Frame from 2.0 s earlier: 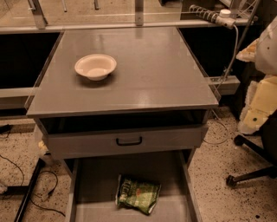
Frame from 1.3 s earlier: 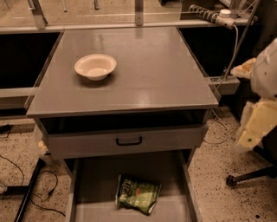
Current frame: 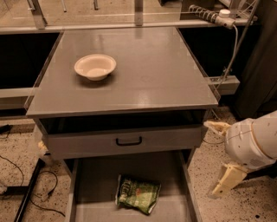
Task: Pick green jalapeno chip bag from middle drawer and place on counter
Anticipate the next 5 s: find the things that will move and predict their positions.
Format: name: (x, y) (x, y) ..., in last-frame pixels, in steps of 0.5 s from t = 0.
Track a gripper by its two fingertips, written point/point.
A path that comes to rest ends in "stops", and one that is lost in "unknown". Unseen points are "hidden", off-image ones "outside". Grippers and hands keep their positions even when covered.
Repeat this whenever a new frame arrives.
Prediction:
robot gripper: (204, 124)/(211, 196) (198, 134)/(204, 205) (191, 148)/(194, 212) (183, 162)/(183, 220) (178, 166)/(175, 219) (171, 166)/(168, 217) (157, 170)/(156, 220) (149, 173)/(147, 220) (144, 175)/(143, 220) (142, 179)/(140, 218) (140, 183)/(139, 212)

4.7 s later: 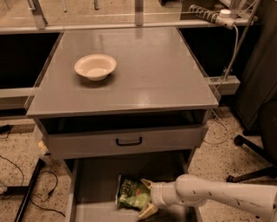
green jalapeno chip bag: (138, 194) (137, 195) (135, 195) (137, 196) (140, 195) (150, 186) (160, 176) (167, 168) (171, 160) (171, 145) (166, 113)
robot gripper: (141, 180)/(139, 217) (140, 185)/(139, 209) (139, 190)/(138, 202) (140, 193)/(140, 200) (145, 192)/(145, 199) (156, 182)/(156, 190) (167, 172)/(167, 181) (176, 163)/(176, 172) (181, 154)/(180, 165) (182, 139)/(183, 150) (178, 104)/(178, 116)

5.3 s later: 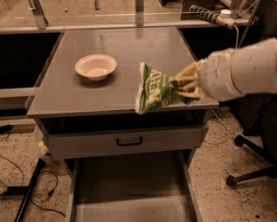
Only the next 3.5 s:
green jalapeno chip bag: (163, 89) (159, 62) (155, 51) (153, 58) (151, 66) (151, 72) (151, 72) (151, 75)
robot gripper: (174, 78)/(175, 91) (169, 49)/(167, 62) (165, 39)/(162, 52) (163, 47)/(160, 59) (162, 57)/(159, 68) (161, 63)/(159, 73) (161, 63)/(159, 73) (160, 60)/(156, 79)

